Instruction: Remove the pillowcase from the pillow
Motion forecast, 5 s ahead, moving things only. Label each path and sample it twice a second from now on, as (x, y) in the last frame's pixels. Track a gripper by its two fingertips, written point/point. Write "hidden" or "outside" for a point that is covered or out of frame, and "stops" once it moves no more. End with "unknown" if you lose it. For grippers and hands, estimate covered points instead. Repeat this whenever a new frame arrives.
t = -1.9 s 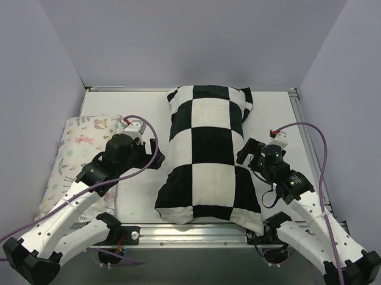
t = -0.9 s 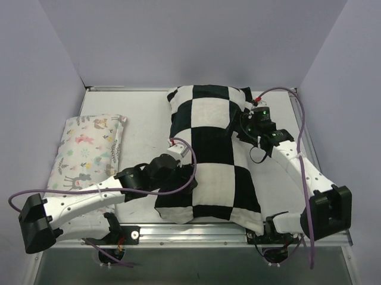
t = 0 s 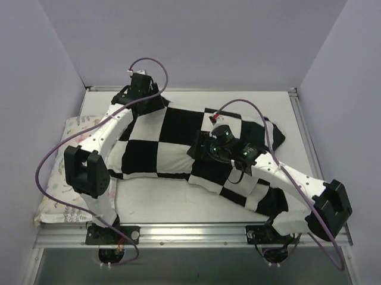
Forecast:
black and white checkered pillowcase: (198, 151) (204, 144) (204, 144) (204, 144) (204, 144) (204, 144) (204, 144) (204, 144) (199, 139) (197, 137) (196, 137)
robot's left gripper: (148, 112)/(162, 108) (171, 108)/(191, 109) (227, 148)/(246, 161) (237, 140)/(255, 152) (237, 144)/(255, 158) (239, 150)/(257, 163) (240, 151)/(257, 164) (244, 151)/(244, 151) (230, 139)/(230, 139) (231, 140)/(231, 140) (227, 136)/(227, 136)
robot's right gripper: (189, 152)/(202, 153) (224, 137)/(243, 141) (263, 150)/(281, 164) (265, 155)/(281, 171) (261, 153)/(274, 168) (263, 145)/(274, 159) (274, 146)/(284, 164) (261, 149)/(272, 165) (244, 155)/(259, 166) (234, 154)/(250, 163) (236, 151)/(246, 157)

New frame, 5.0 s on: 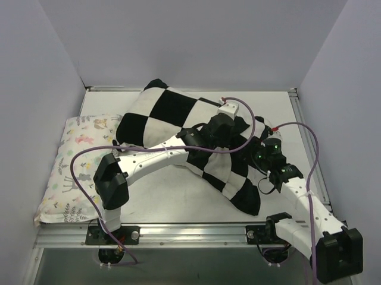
black and white checkered pillowcase: (196, 137) (192, 136) (192, 137) (192, 137) (188, 137) (187, 137) (187, 137) (187, 137) (187, 137) (184, 132) (181, 128)
white pillow: hidden (196, 135) (196, 136) (196, 137) (195, 137) (189, 135) (189, 135) (189, 135) (189, 135) (186, 131) (184, 127)
robot's left gripper: (227, 136)/(227, 136) (192, 122)/(192, 122) (195, 132)/(195, 132) (195, 131)/(195, 131) (189, 130)/(189, 130) (190, 130)/(200, 131) (213, 126)/(234, 134) (218, 140)/(237, 148) (228, 135)/(228, 135) (221, 123)/(221, 123) (218, 117)/(218, 117)
robot's right gripper: (237, 152)/(244, 156) (257, 152)/(258, 153) (250, 151)/(264, 159) (241, 151)/(252, 154) (255, 162)/(257, 163) (240, 146)/(241, 147) (238, 145)/(239, 146) (243, 153)/(244, 154) (244, 153)/(245, 154) (243, 159)/(244, 160) (235, 163)/(236, 164)

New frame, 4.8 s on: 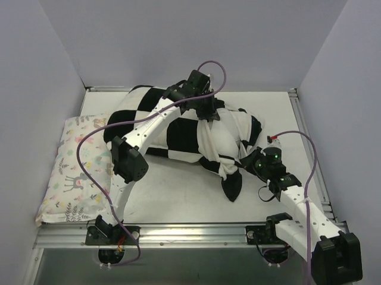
black and white checkered pillowcase: (183, 130) (178, 126) (172, 130) (166, 134) (165, 134) (164, 138) (162, 141) (175, 140) (181, 140) stops
white pillow: (185, 129) (182, 123) (179, 129) (178, 135) (181, 138) (182, 143) (180, 148) (191, 143) (195, 141) stops
robot's left gripper: (218, 118)/(218, 118) (214, 113)/(214, 113) (206, 109)/(206, 109) (202, 140)/(202, 140) (191, 140)/(191, 140) (180, 147)/(180, 147) (194, 152)/(194, 152) (231, 138)/(231, 138) (236, 138)/(236, 138) (238, 140)/(238, 140) (223, 135)/(241, 137)
robot's right gripper: (240, 161)/(241, 162) (222, 166)/(227, 167) (230, 175)/(234, 176) (218, 149)/(236, 153) (247, 154)/(249, 155) (241, 147)/(242, 148) (247, 125)/(257, 138) (233, 136)/(250, 144) (233, 157)/(253, 163) (227, 156)/(246, 161) (237, 159)/(240, 160)

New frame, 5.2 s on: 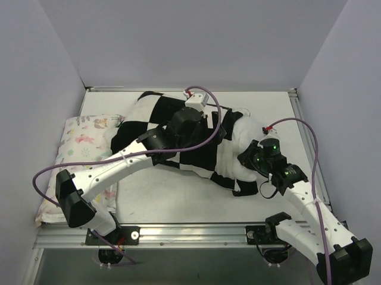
black and white checkered pillowcase: (181, 140) (181, 140) (170, 133) (168, 135) (166, 135) (166, 137) (166, 141) (165, 144) (160, 149) (154, 151) (152, 149)
white pillow: (195, 141) (195, 141) (198, 135) (198, 141) (198, 143) (196, 144) (194, 152) (194, 155) (197, 153) (187, 145) (186, 143)
robot's left gripper: (205, 130)/(225, 133) (211, 153)/(218, 155) (169, 131)/(169, 131) (173, 153)/(173, 153) (179, 164)/(179, 164) (181, 161)/(186, 161) (199, 107)/(220, 110) (218, 129)/(222, 131) (179, 111)/(179, 111) (160, 108)/(174, 106) (170, 124)/(191, 126)
robot's right gripper: (239, 157)/(242, 158) (241, 156)/(244, 157) (250, 141)/(253, 143) (248, 145)/(262, 153) (244, 128)/(262, 138) (239, 136)/(240, 137) (237, 146)/(240, 146) (239, 148)/(242, 149) (249, 142)/(252, 143) (261, 143)/(265, 145) (232, 152)/(254, 153)

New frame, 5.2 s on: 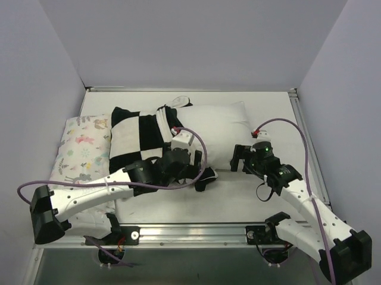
black and white checkered pillowcase: (151, 148) (151, 148) (151, 148) (157, 152) (168, 148) (171, 142) (174, 144) (175, 141) stops
white pillow: (186, 142) (185, 141) (184, 140) (189, 146) (198, 157) (201, 159) (205, 163) (205, 157) (204, 153) stops
robot's left gripper: (179, 159)/(199, 164) (181, 170)/(201, 172) (189, 170)/(189, 170) (187, 153)/(187, 153) (185, 118)/(185, 118) (193, 120)/(193, 120) (195, 121)/(195, 121) (183, 114)/(200, 114) (171, 131)/(189, 134) (173, 130)/(173, 130) (146, 127)/(146, 127)
robot's right gripper: (230, 162)/(252, 163) (231, 159)/(243, 160) (236, 158)/(238, 158) (249, 137)/(251, 138) (237, 130)/(242, 131) (237, 118)/(261, 123) (224, 163)/(247, 165) (238, 146)/(241, 147) (238, 146)/(241, 147) (240, 144)/(243, 145) (249, 142)/(252, 144)

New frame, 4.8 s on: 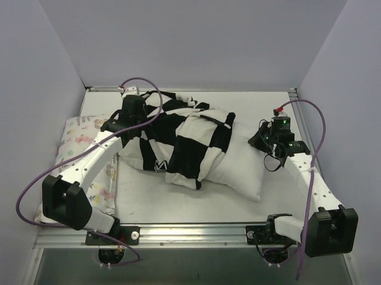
black and white checkered pillowcase: (176, 139) (176, 141) (177, 141) (175, 137) (168, 127) (167, 129) (171, 131) (174, 132) (173, 140) (184, 144) (188, 142)
white pillow: (206, 151) (206, 156) (207, 158) (208, 157) (210, 151) (213, 152) (223, 151) (224, 145) (223, 142) (233, 149) (235, 149)
robot's left gripper: (144, 122)/(144, 122) (153, 131)/(153, 131) (163, 127)/(182, 128) (189, 146)/(204, 152) (148, 128)/(148, 128) (156, 136)/(156, 136) (165, 137)/(165, 137) (164, 134)/(164, 134) (155, 129)/(158, 127) (169, 143)/(188, 145) (182, 158)/(185, 158)
robot's right gripper: (250, 142)/(253, 143) (231, 145)/(252, 147) (234, 154)/(237, 155) (237, 151)/(239, 151) (252, 143)/(255, 144) (246, 135)/(268, 141) (201, 158)/(224, 149) (221, 147)/(223, 146) (231, 144)/(233, 144) (239, 143)/(242, 142) (237, 143)/(239, 143)

